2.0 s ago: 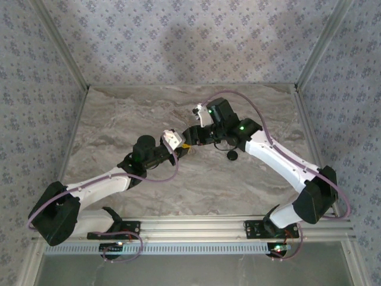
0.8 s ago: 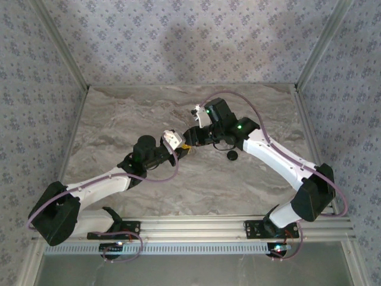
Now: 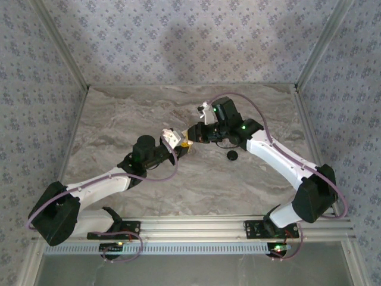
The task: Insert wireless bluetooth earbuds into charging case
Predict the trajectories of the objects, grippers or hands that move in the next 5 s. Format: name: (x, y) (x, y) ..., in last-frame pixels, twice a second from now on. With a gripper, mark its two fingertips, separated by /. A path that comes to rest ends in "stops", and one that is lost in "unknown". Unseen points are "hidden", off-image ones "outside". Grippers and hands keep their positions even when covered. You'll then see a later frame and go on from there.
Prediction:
white earbud charging case: (188, 138) (187, 136) (187, 133) (187, 132) (187, 131) (187, 131) (187, 130) (187, 130) (186, 130) (187, 132) (188, 135)
robot's right gripper: (186, 137)/(188, 137) (185, 135)/(187, 135) (182, 127)/(186, 128) (185, 122)/(188, 120) (198, 135)/(201, 128) (196, 142)/(196, 134) (191, 143)/(192, 135) (191, 141)/(191, 137) (191, 138)/(191, 137) (192, 137)/(192, 137) (195, 140)/(195, 140)

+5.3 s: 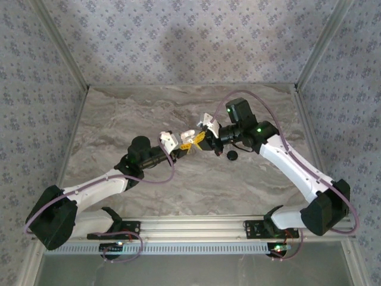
white earbud charging case: (189, 137) (189, 138) (189, 139) (190, 142) stops
robot's left gripper: (188, 139)/(190, 143) (189, 140)/(191, 144) (189, 140)/(191, 144) (191, 144)/(192, 148) (191, 145)/(193, 149) stops
robot's right gripper: (194, 144)/(194, 144) (193, 145)/(193, 145) (192, 147)/(192, 147) (192, 146)/(192, 146) (193, 149)/(193, 149) (194, 151)/(194, 151) (194, 152)/(194, 150) (194, 150)/(194, 146) (195, 146)/(196, 142) (191, 148)/(192, 143) (190, 148)/(191, 145)

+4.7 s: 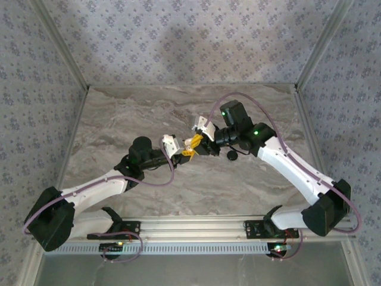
white earbud charging case: (191, 145) (191, 145) (191, 145) (192, 145) (193, 144) (195, 144) (202, 146) (210, 147) (217, 158) stops
robot's left gripper: (193, 146)/(195, 150) (193, 146)/(194, 150) (193, 146)/(195, 150) (194, 148)/(195, 152) (195, 147)/(196, 151) (194, 144)/(196, 148) (201, 143)/(203, 144) (211, 148)/(214, 148) (218, 157)/(221, 156) (211, 161)/(218, 158) (157, 128)/(178, 127)
robot's right gripper: (191, 148)/(192, 144) (191, 147)/(192, 144) (193, 147)/(194, 141) (198, 151)/(200, 133) (196, 158)/(196, 142) (205, 158)/(207, 144) (230, 132)/(239, 133) (233, 139)/(242, 142) (233, 139)/(243, 142) (234, 138)/(243, 142) (241, 141)/(260, 145)

